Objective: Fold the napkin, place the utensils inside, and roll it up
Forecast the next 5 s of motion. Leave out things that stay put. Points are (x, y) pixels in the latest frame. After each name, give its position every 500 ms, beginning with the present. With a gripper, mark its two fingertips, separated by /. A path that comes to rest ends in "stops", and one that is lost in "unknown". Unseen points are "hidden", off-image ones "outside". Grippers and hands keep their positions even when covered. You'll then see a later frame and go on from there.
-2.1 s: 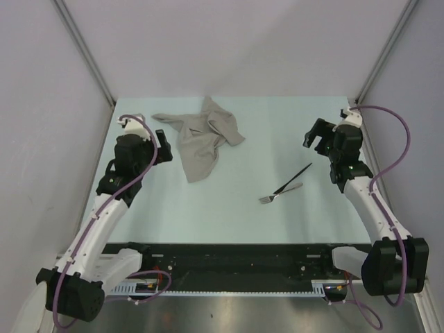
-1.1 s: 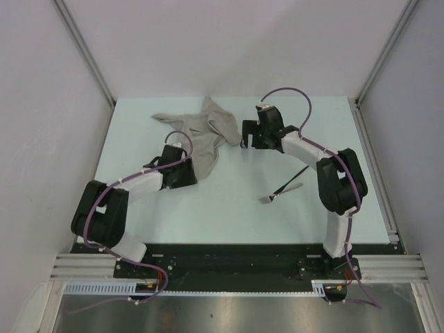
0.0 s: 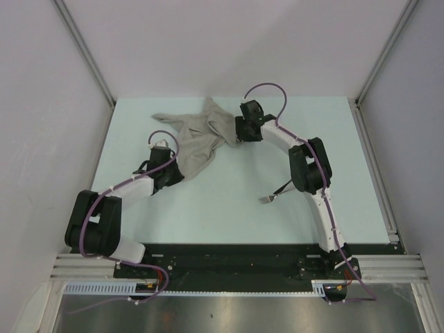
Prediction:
grey cloth napkin: (201, 135) (201, 135) (205, 135) (216, 141) (216, 159) (216, 164) (216, 164) (216, 164) (216, 164) (209, 152) (196, 133)
robot's left gripper: (182, 177)/(182, 177) (181, 178)/(181, 178) (154, 154)/(154, 154) (119, 142)/(119, 142) (137, 153)/(137, 153) (142, 161)/(142, 161) (144, 161)/(144, 161) (144, 161)/(144, 161) (145, 161)/(145, 161) (128, 122)/(128, 122) (82, 86)/(82, 86)
robot's right gripper: (238, 141)/(249, 140) (242, 140)/(245, 140) (256, 131)/(256, 131) (301, 85)/(301, 85) (277, 100)/(295, 102) (231, 198)/(240, 194) (235, 213)/(245, 209) (235, 211)/(243, 208) (238, 207)/(238, 207) (271, 137)/(271, 137) (293, 103)/(293, 103)

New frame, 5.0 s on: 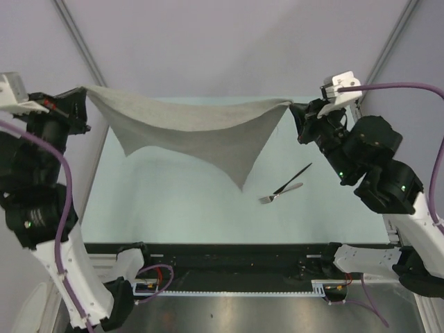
grey cloth napkin: (196, 132) (194, 155) (187, 165) (189, 160) stops
robot's left gripper: (82, 86)/(82, 86) (69, 94)/(69, 94) (108, 114)/(111, 113) (102, 111)/(124, 101) (152, 127)/(173, 122) (155, 126)/(175, 122) stops
robot's right gripper: (293, 103)/(293, 103) (281, 68)/(281, 68) (232, 82)/(233, 82) (228, 112)/(246, 108) (262, 147)/(278, 148) (259, 171)/(275, 170) (240, 169)/(257, 166) (264, 172)/(276, 173) (257, 177)/(268, 177) (258, 177)/(259, 177) (270, 175)/(274, 175)

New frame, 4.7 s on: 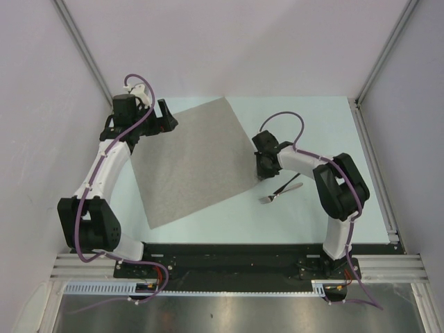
grey cloth napkin: (190, 160) (191, 161) (191, 161) (191, 161) (192, 161) (199, 161) (203, 161) (189, 160) (184, 158) stops
robot's left gripper: (156, 126)/(177, 122) (157, 126)/(177, 122) (157, 126)/(177, 122) (158, 126)/(178, 122) (158, 126)/(178, 122) (158, 126)/(178, 122) (149, 123)/(171, 119) (119, 132)/(142, 124) (119, 136)/(140, 127) (122, 136)/(142, 127) (125, 136)/(144, 127)
robot's right gripper: (263, 177)/(263, 177) (270, 174)/(277, 173) (268, 175)/(275, 175) (269, 178)/(276, 178) (273, 178)/(273, 178) (285, 174)/(285, 174) (269, 153)/(269, 153) (186, 148)/(186, 148) (159, 132)/(159, 132) (153, 136)/(153, 136) (157, 138)/(171, 139)

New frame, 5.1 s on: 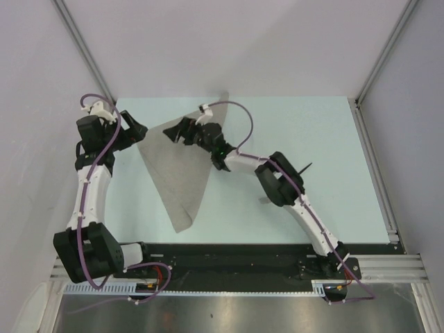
grey cloth napkin: (183, 156) (183, 156) (183, 156) (185, 156) (190, 157) (195, 158) (213, 160) (231, 162) stops
robot's left gripper: (127, 137)/(145, 128) (141, 141)/(158, 133) (150, 143)/(168, 135) (143, 138)/(165, 132) (143, 142)/(165, 137) (147, 143)/(169, 138) (176, 150)/(195, 145) (188, 151)/(198, 149) (189, 151)/(195, 149) (190, 151)/(194, 150) (192, 150)/(192, 150)
robot's right gripper: (165, 130)/(178, 131) (221, 102)/(234, 102) (228, 153)/(236, 155) (213, 156)/(218, 158) (209, 158)/(212, 159) (226, 160)/(226, 160) (260, 165)/(264, 167) (261, 162)/(272, 166) stops

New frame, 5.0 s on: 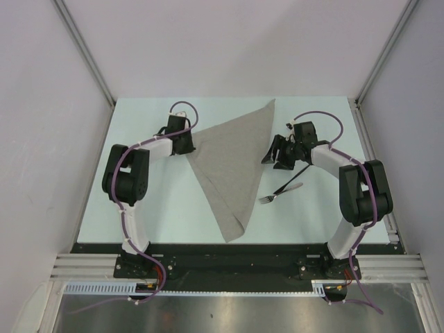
grey cloth napkin: (234, 162) (230, 161) (227, 159) stops
dark table knife: (292, 179) (292, 179) (292, 179) (292, 179) (292, 179) (292, 179) (292, 179) (292, 179) (292, 179) (292, 179) (280, 175)
robot's left gripper: (192, 150)/(192, 150) (187, 144)/(187, 144) (184, 136)/(184, 136) (181, 137)/(181, 137) (180, 137)/(180, 137) (174, 139)/(187, 135) (168, 117)/(190, 112) (176, 134)/(197, 133) (176, 128)/(198, 129) stops
robot's right gripper: (263, 162)/(274, 166) (265, 162)/(276, 167) (265, 162)/(276, 167) (266, 162)/(277, 167) (268, 162)/(279, 167) (281, 166)/(293, 172) (290, 174)/(301, 181) (292, 172)/(299, 177) (300, 172)/(305, 175) (300, 171)/(302, 172) (288, 164)/(288, 164)

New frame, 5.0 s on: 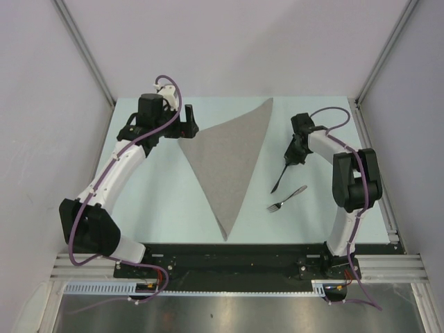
dark table knife: (281, 175) (250, 164) (237, 157) stops
silver fork: (287, 199) (287, 199) (287, 199) (287, 199) (287, 199) (287, 199) (287, 199) (287, 199) (286, 195) (261, 165) (253, 158)
robot's right gripper: (288, 163)/(288, 163) (248, 145)/(248, 145) (239, 147)/(239, 147) (240, 145)/(240, 145) (241, 144)/(241, 144) (246, 141)/(257, 144) (282, 193)/(290, 198) (287, 193)/(294, 198) (289, 192)/(289, 192) (264, 164)/(264, 164) (248, 155)/(248, 155)

